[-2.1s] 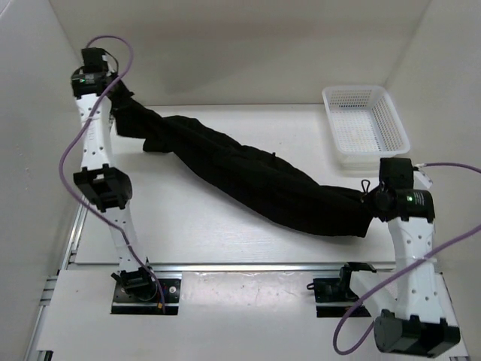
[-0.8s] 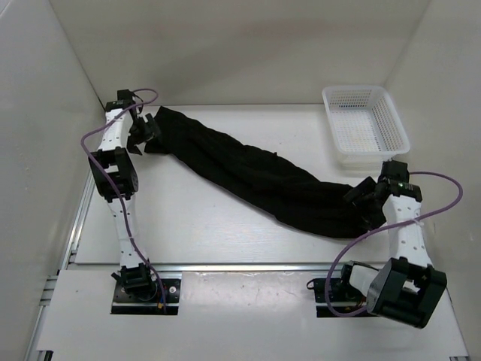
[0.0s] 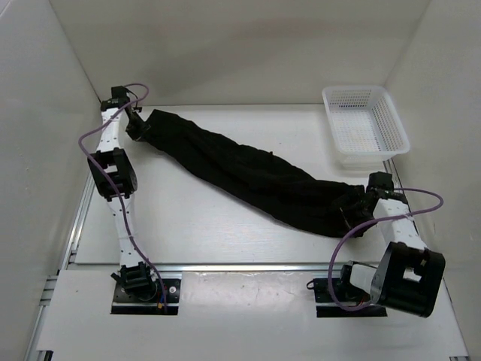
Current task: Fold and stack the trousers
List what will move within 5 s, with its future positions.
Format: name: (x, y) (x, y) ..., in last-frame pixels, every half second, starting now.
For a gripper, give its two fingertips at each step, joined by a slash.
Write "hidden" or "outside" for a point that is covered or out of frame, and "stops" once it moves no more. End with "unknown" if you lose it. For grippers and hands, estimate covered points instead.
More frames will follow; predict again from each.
black trousers: (253, 177) (249, 175) (247, 175) (239, 147) (246, 180) (247, 183) (247, 183) (247, 183) (247, 183) (240, 181) (236, 182)
robot's left gripper: (149, 141)/(149, 141) (141, 134)/(141, 134) (139, 135)/(139, 135) (124, 108)/(124, 108) (115, 153)/(123, 145) (122, 138)/(122, 138) (140, 164)/(145, 160) (113, 160)/(129, 144) (125, 173)/(138, 156) (131, 166)/(131, 166) (116, 138)/(116, 138)
robot's right gripper: (328, 211)/(339, 230) (331, 202)/(344, 220) (334, 217)/(335, 219) (362, 152)/(362, 152) (359, 200)/(367, 213) (366, 182)/(366, 182) (335, 213)/(337, 215) (350, 159)/(360, 169) (345, 164)/(359, 178) stops

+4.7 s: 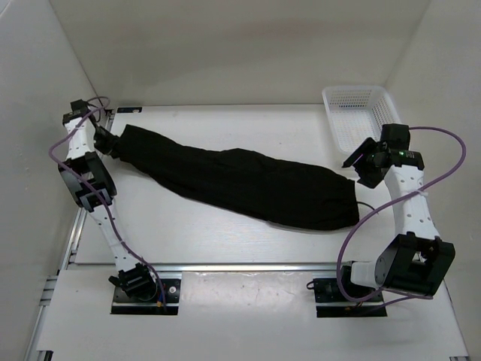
black trousers: (238, 180) (235, 183) (252, 186) (254, 187) (254, 187) (254, 183) (256, 184) (257, 186) (258, 187) (257, 187) (254, 186)
robot's left gripper: (122, 154)/(122, 154) (131, 128)/(131, 128) (206, 169)/(221, 170) (200, 145)/(221, 144) (210, 172)/(223, 170) (229, 134)/(233, 133) (235, 149)/(254, 146) (233, 165)/(256, 166) (233, 172)/(233, 172) (228, 152)/(228, 152) (223, 181)/(247, 187)
robot's right gripper: (345, 166)/(358, 179) (345, 166)/(359, 180) (343, 175)/(357, 189) (344, 173)/(358, 187) (344, 175)/(358, 189) stops

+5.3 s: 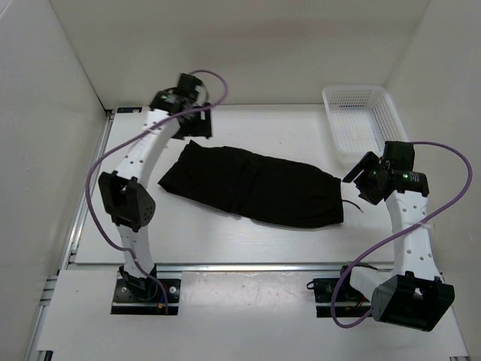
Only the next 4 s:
black trousers: (252, 186) (252, 186) (251, 186) (223, 173) (223, 175) (231, 179) (235, 181) stops
robot's left gripper: (186, 139)/(208, 138) (167, 171)/(188, 168) (178, 174)/(179, 174) (161, 129)/(162, 128) (231, 146)/(231, 146) (240, 162)/(265, 162) (194, 179)/(196, 179) (199, 207)/(199, 207) (185, 158)/(208, 154)
robot's right gripper: (345, 180)/(360, 193) (344, 181)/(360, 194) (344, 180)/(359, 194) (343, 180)/(358, 194) (344, 179)/(359, 192) (344, 181)/(357, 192) (281, 187)/(281, 187) (272, 195)/(272, 195) (305, 145)/(333, 151)

